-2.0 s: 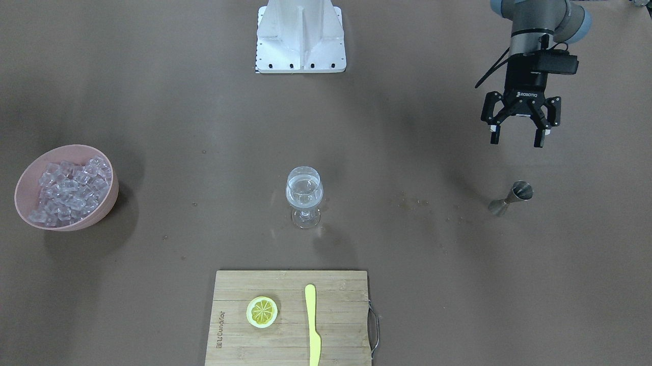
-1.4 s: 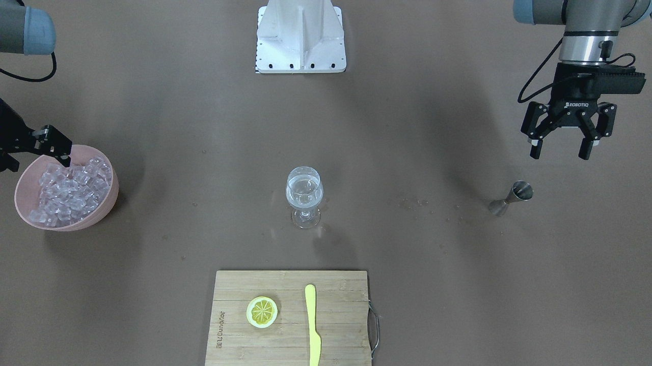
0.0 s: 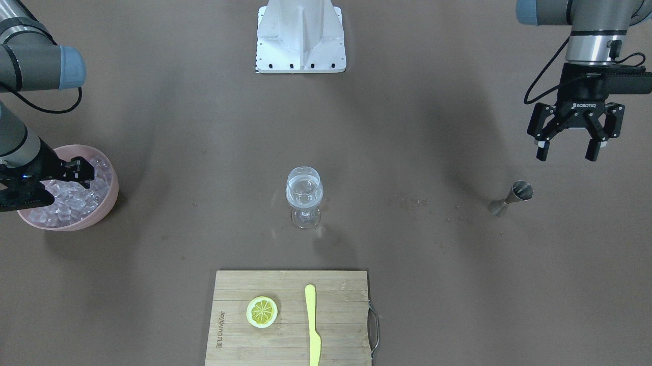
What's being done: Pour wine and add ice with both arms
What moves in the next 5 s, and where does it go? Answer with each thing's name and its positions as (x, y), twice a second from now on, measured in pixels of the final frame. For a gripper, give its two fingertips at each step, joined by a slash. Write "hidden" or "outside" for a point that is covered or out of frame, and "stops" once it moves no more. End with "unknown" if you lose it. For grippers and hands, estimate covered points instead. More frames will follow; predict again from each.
clear ice cube: (78, 187) (78, 187) (78, 187) (79, 187) (79, 186) (76, 184) (80, 181) (120, 175) (168, 173) (227, 177) (287, 181)
robot's left gripper: (589, 162)/(542, 161) (590, 162)/(543, 162) (590, 162)/(543, 162) (591, 162)/(543, 162) (591, 162)/(544, 162) (595, 163)/(547, 163) (630, 176)/(575, 177) outside/(601, 195) outside/(622, 204) outside/(635, 194) outside/(644, 196)
robot's right gripper: (88, 185)/(45, 190) (85, 187)/(47, 191) (83, 186)/(48, 190) (86, 185)/(57, 189) (84, 185)/(71, 187) (81, 184)/(68, 186) (82, 181)/(68, 184) (110, 180)/(95, 183) (182, 171)/(168, 174) (252, 179)/(239, 182) (307, 185)/(294, 189)

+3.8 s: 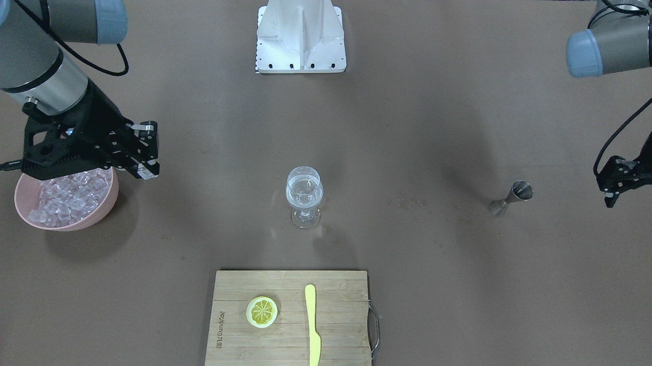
clear ice cube: (146, 172) (205, 176) (265, 179) (307, 181) (305, 179) (303, 177) (302, 178) (303, 183) (303, 187) stops
robot's left gripper: outside/(609, 204) outside/(631, 197) outside/(643, 195) outside/(646, 196) outside/(648, 197) outside/(648, 198) outside/(648, 199) outside outside outside outside
robot's right gripper: (156, 173)/(142, 176) (226, 174)/(212, 177) (288, 184)/(275, 188) (322, 185)/(309, 189) (321, 180)/(308, 184) (311, 179)/(298, 182) (312, 179)/(295, 183) (314, 168)/(270, 179) (218, 171)/(172, 180) (81, 188)/(28, 196) outside

